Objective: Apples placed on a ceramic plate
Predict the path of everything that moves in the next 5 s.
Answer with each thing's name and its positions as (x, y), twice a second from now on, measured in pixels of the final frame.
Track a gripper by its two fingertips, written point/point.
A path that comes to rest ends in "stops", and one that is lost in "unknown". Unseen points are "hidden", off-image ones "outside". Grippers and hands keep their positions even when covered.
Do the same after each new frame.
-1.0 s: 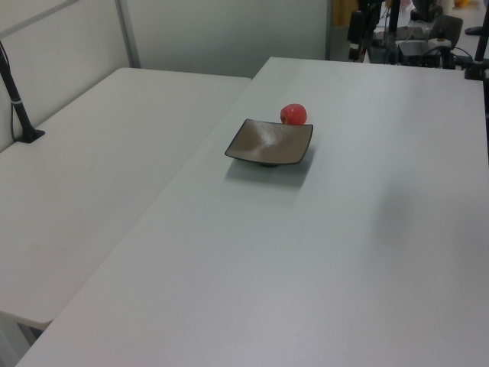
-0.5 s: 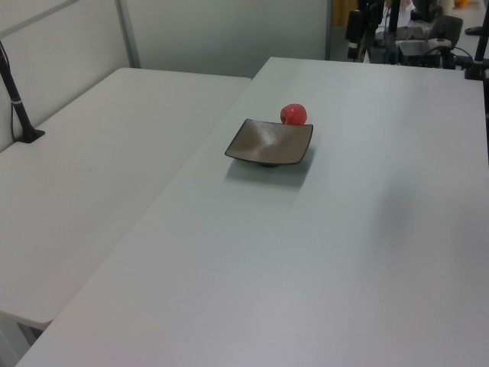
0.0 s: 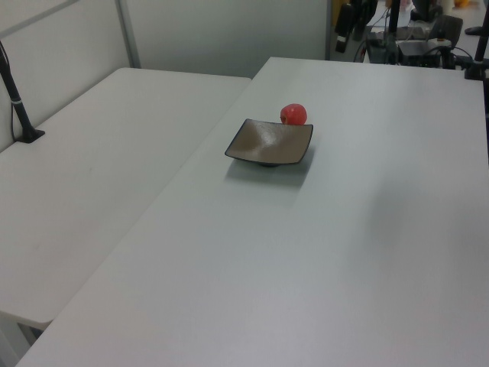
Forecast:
red apple: (293, 115) (293, 115) (293, 115) (293, 115) (293, 115) (293, 115) (293, 115) (293, 115) (293, 115) (292, 115) (284, 96)
gripper: (355, 41)/(340, 51) (327, 51)/(318, 66) (310, 70)/(310, 90) (306, 74)/(310, 96) (302, 86)/(308, 108) (301, 93)/(309, 115) (300, 98)/(309, 120) (296, 100)/(305, 122) (290, 104)/(300, 126) (290, 108)/(297, 124) (283, 86)/(289, 103)

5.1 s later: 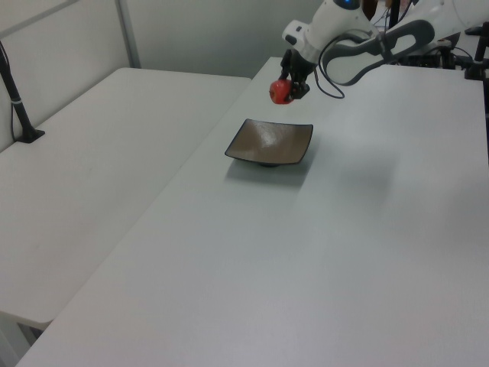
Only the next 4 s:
red apple: (282, 92) (273, 100) (271, 124) (270, 142) (272, 144) stops
gripper: (280, 81)/(286, 98) (268, 93)/(275, 110) (269, 110)/(277, 127) (272, 109)/(285, 132) (299, 90)/(308, 111) (331, 63)/(329, 81) (365, 57)/(358, 70) (366, 67)/(358, 79) (361, 66)/(351, 78)

